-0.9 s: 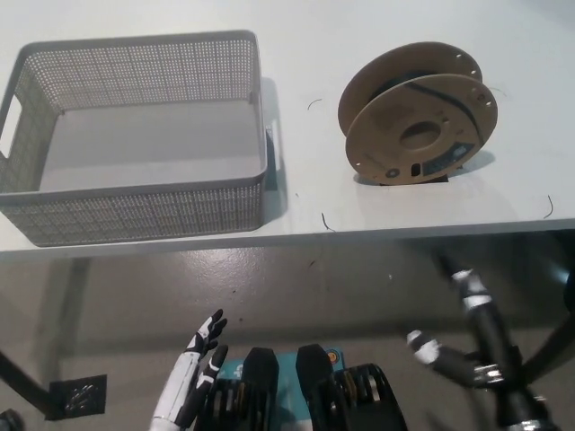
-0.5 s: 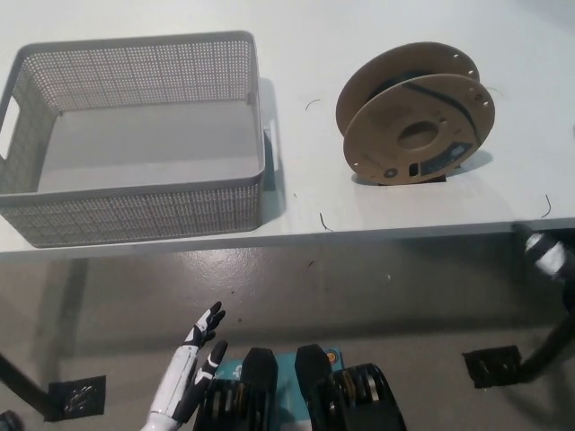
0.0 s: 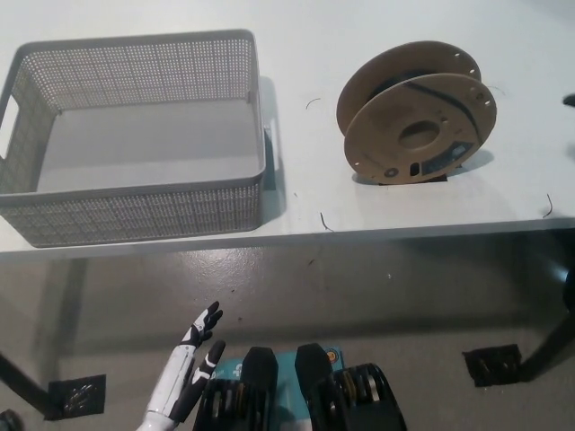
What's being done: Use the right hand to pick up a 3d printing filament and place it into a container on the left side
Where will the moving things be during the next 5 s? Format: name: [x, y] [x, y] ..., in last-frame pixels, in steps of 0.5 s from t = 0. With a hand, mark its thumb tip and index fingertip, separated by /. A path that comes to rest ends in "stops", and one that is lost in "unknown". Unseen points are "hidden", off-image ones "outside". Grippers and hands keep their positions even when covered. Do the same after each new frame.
brown cardboard filament spool: [418, 113] [418, 113] [418, 113] [418, 113] [418, 113] [419, 112] [404, 106] [411, 98] [398, 113] [397, 72] [383, 2]
left robot hand: [221, 343]/[217, 304] [223, 348]/[218, 310] [222, 356]/[217, 317] [224, 356]/[220, 317] [225, 355]/[220, 316] [225, 353]/[220, 313] [226, 347]/[222, 306] stops
right robot hand: [564, 101]/[573, 22] [503, 53]/[539, 0] [448, 48]/[445, 0] [432, 58]/[411, 0] [429, 79]/[395, 16] [427, 105]/[393, 43] [392, 98]/[393, 40] [392, 69]/[404, 25] [413, 74]/[440, 61] [436, 39]/[436, 70] [422, 0]/[418, 4]

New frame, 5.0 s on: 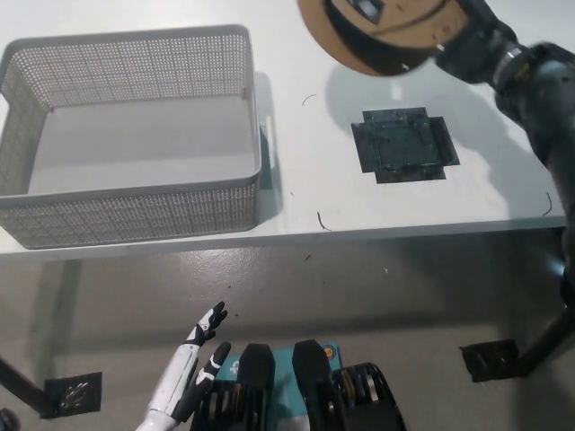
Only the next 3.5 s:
brown cardboard filament spool: [383, 2] [254, 0] [163, 25] [146, 88] [133, 119] [126, 112] [118, 113] [118, 113]
left robot hand: [227, 344]/[222, 304] [228, 344]/[223, 303] [232, 345]/[226, 303] [236, 343]/[231, 301] [241, 338]/[237, 295] [243, 339]/[239, 295] [242, 341]/[239, 300] [242, 345]/[237, 305]
right robot hand: [422, 0]/[418, 4] [287, 0]/[292, 0] [173, 7]/[203, 4] [124, 37]/[167, 14] [104, 44]/[144, 0] outside outside [386, 118]/[403, 4]

